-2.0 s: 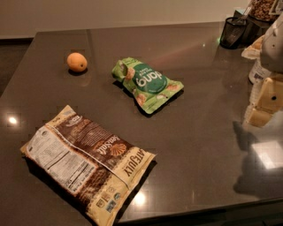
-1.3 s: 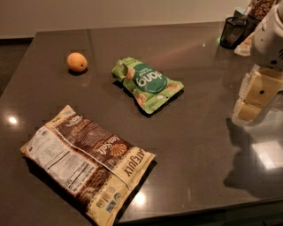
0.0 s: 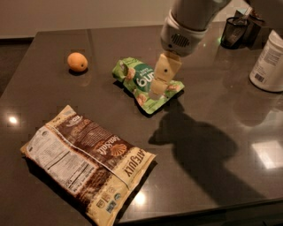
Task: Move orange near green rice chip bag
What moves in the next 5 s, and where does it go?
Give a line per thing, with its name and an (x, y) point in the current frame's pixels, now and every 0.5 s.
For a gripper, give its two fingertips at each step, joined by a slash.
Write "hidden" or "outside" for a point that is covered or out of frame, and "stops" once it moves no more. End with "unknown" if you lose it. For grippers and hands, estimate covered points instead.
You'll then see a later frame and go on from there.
robot gripper: (153, 97)/(168, 41) (131, 88)/(148, 35) (111, 79)/(129, 29) (90, 74)/(110, 27) (81, 71)/(104, 27) (79, 69)/(104, 29) (76, 68)/(104, 30) (73, 65)/(106, 33) (71, 65)/(105, 37) (69, 67)/(103, 41) (68, 70)/(101, 45)

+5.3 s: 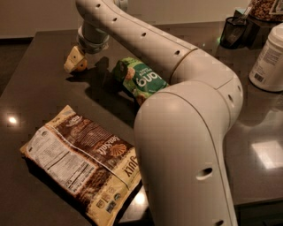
orange: (77, 62) (77, 62) (79, 61) (78, 59) (78, 57) (79, 56) (82, 58) (84, 63) (88, 66) (93, 68) (96, 71)
robot gripper: (67, 71)/(100, 48) (65, 72)/(96, 52) (72, 71)/(88, 60) (71, 68)/(87, 57) (71, 67)/(86, 55) (72, 66)/(87, 54) (74, 69)/(89, 56) (77, 73)/(91, 60) (81, 77)/(94, 63) (87, 80)/(99, 65) (89, 83)/(101, 67)

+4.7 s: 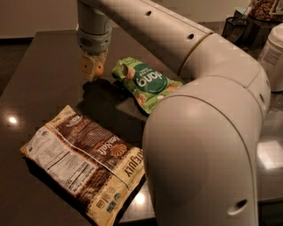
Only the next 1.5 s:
orange: (94, 69) (96, 72) (98, 75) (100, 77)
robot gripper: (89, 81)/(100, 66) (90, 85)/(102, 68) (90, 89)/(105, 69) (91, 91)/(106, 71)

